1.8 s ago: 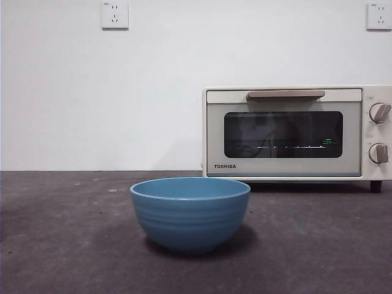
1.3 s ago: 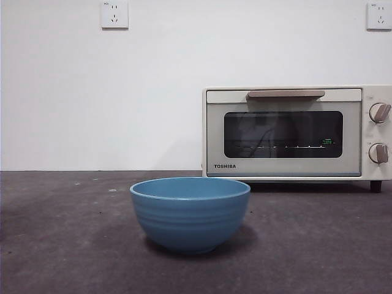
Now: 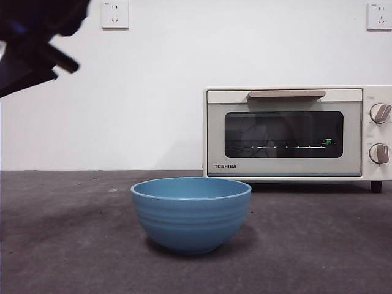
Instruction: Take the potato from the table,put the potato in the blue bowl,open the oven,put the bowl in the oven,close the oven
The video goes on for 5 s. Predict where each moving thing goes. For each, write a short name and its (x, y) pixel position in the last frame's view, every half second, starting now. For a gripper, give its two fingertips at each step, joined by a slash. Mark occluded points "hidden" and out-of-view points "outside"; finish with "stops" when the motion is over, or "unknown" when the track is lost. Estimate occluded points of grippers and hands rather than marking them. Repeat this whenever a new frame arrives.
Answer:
brown potato: hidden hidden hidden hidden (42, 95) (145, 26) (201, 26) (233, 53) (201, 149) (192, 168) (189, 205)
left gripper: (0, 92)/(0, 97) (0, 130)/(0, 137) (0, 180)/(0, 187) (0, 206)/(0, 212) (12, 128)/(50, 129) (127, 27)/(164, 23) outside outside outside outside outside
right gripper: outside outside outside outside outside outside outside (207, 51)/(265, 65) (175, 153)/(231, 158) (163, 169)/(219, 175) (163, 108)/(227, 133)

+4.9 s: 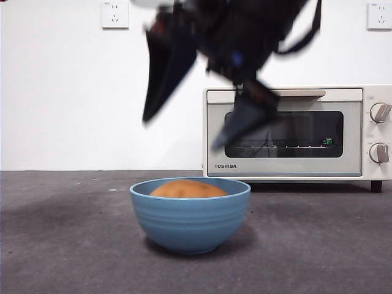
oven door with glass window: (284, 132) (284, 132) (284, 132) (284, 132) (286, 134) (296, 143) (301, 169) (303, 182) stops
left gripper: outside (108, 49)/(111, 47) (213, 47)/(215, 45) (261, 86)/(264, 85) (279, 97)/(282, 96) (297, 122)/(300, 121) (308, 164)/(312, 163) (283, 75)/(288, 73) outside outside outside
right gripper: (145, 121)/(214, 148) (290, 13)/(313, 23) outside outside outside outside outside outside outside outside outside

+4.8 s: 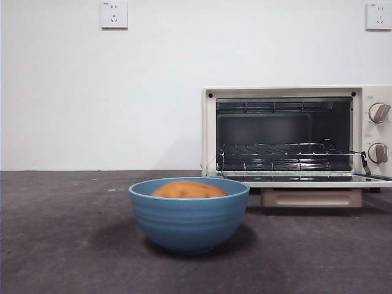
brown potato: (189, 205) (189, 205) (189, 205) (191, 205) (198, 143) (275, 117) (294, 124) (295, 122) (291, 130) stops
blue bowl: (190, 214) (190, 214) (191, 214) (192, 214) (200, 151) (276, 123) (292, 130) (293, 126) (293, 134) stops
right gripper: outside (301, 89)/(306, 93) (233, 157)/(266, 167) (242, 207)/(254, 210) (241, 149)/(247, 149) (308, 125)/(311, 128) (321, 134)/(324, 136) (319, 132)/(322, 133) (312, 125)/(336, 132) (315, 90)/(341, 98) (341, 21)/(369, 24)

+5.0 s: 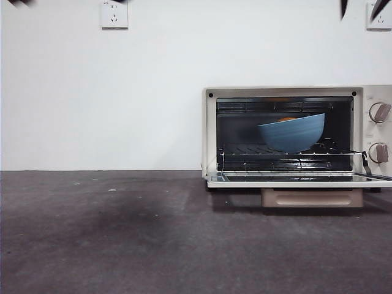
blue bowl: (292, 133) (292, 133) (292, 133) (292, 133) (292, 133) (292, 132) (290, 128) (288, 126) stops
oven door with glass window: (303, 182) (303, 182) (303, 182) (303, 182) (303, 182) (303, 180) (300, 163) (291, 138) (285, 132) stops
left gripper: (124, 2)/(127, 0) (185, 97)/(187, 94) (205, 155)/(208, 152) (205, 182)/(207, 180) (208, 195)/(210, 193) (211, 193)/(213, 191) (218, 166)/(220, 164) (229, 121)/(231, 119) (223, 95)/(225, 93) (219, 46)/(220, 44) outside

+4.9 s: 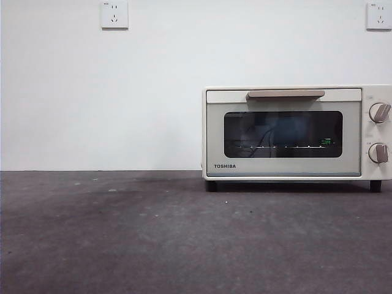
right gripper: outside outside outside outside (379, 20)/(382, 21) (342, 31)/(345, 33) (329, 24)/(332, 25) (328, 23)/(331, 24) (328, 23)/(331, 24) (327, 22)/(330, 23) (333, 19)/(336, 20)

